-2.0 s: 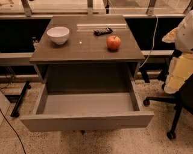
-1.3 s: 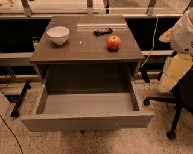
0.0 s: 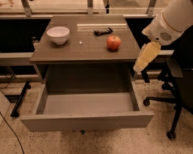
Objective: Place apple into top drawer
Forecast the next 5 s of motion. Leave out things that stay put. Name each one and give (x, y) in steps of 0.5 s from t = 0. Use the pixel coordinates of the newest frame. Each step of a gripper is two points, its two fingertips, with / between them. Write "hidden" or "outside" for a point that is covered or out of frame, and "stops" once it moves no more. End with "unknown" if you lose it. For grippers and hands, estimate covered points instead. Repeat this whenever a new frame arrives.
robot gripper with yellow fingers: (137, 70)/(143, 32) (135, 63)/(140, 28) (134, 56)/(139, 24) (130, 55)/(137, 24) (123, 53)/(132, 26) (117, 52)/(127, 27) (111, 49)/(122, 27) (108, 49)/(120, 29) (107, 49)/(118, 33) (107, 49)/(115, 36) (106, 46)/(111, 37)

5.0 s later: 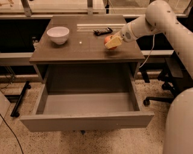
red apple: (111, 42) (106, 43) (97, 53) (91, 67) (88, 79) (89, 82) (90, 86) (90, 91) (88, 95) (87, 97) (87, 97)
robot gripper with yellow fingers: (106, 46)/(111, 37) (101, 47)/(106, 37) (92, 58)/(97, 47) (85, 72)/(91, 60) (82, 83)/(88, 72) (83, 87)/(89, 77) (84, 90)/(89, 81) (84, 95)/(89, 86) (83, 99)/(88, 90) (82, 101)/(87, 92) (82, 101)/(87, 92)

